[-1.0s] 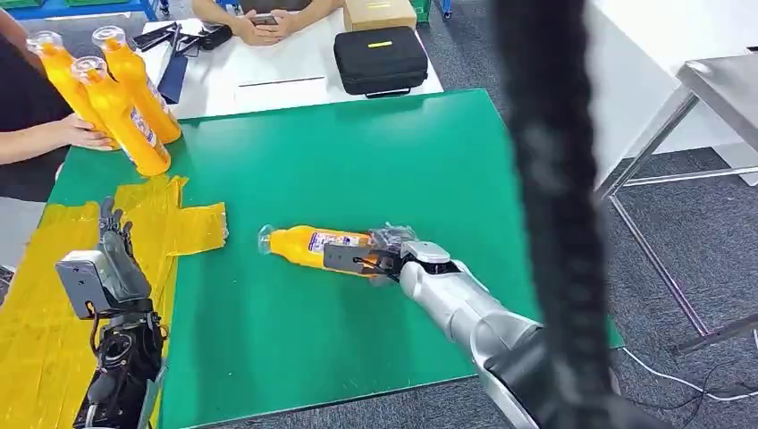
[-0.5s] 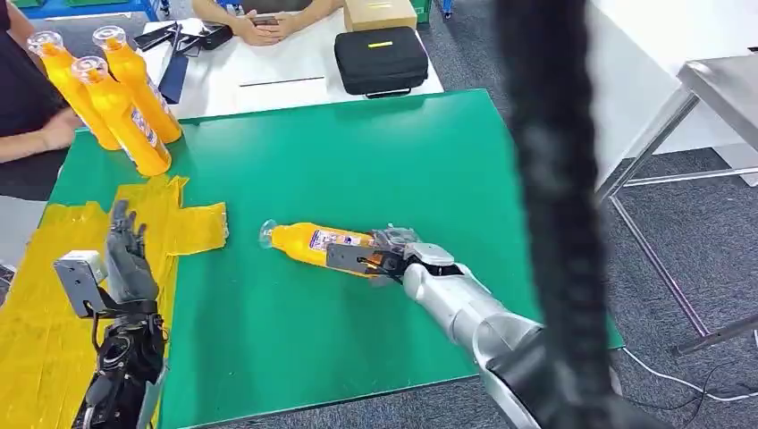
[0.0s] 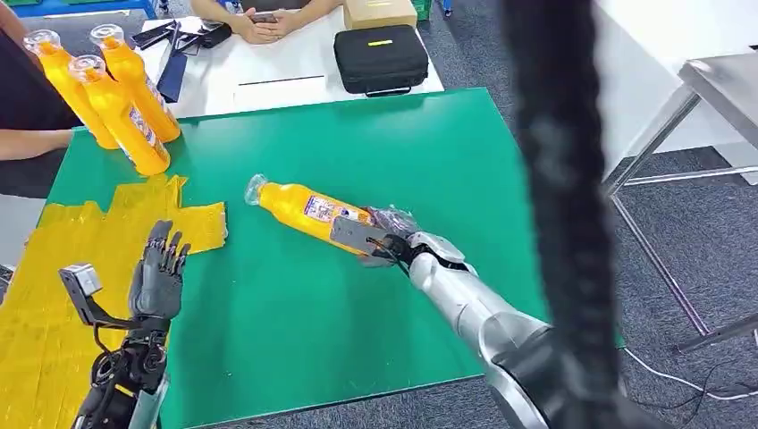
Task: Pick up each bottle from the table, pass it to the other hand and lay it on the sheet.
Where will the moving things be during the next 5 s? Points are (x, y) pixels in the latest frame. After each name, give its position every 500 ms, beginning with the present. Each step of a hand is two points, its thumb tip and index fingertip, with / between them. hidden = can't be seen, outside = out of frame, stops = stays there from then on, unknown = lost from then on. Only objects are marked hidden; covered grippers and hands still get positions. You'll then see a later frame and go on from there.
orange drink bottle: (321, 217) (279, 216) (245, 215) (235, 216) (213, 231) (199, 248) (187, 264) (194, 261) (130, 266) (87, 273) (141, 280)
left robot hand: (162, 244)/(161, 222) (193, 241)/(178, 216) (218, 240)/(194, 213) (225, 242)/(202, 218) (231, 258)/(202, 232) (218, 262)/(200, 234) (204, 263)/(199, 235) (216, 259)/(207, 235) (163, 258)/(117, 244) (127, 285)/(95, 237) (176, 297)/(156, 246)
right robot hand: (359, 260)/(366, 210) (323, 263)/(330, 209) (293, 267)/(301, 210) (281, 272)/(294, 216) (266, 290)/(277, 233) (258, 301)/(265, 244) (251, 311)/(255, 255) (252, 316)/(257, 252) (274, 259)/(278, 206) (355, 192)/(333, 142) (373, 175)/(343, 125)

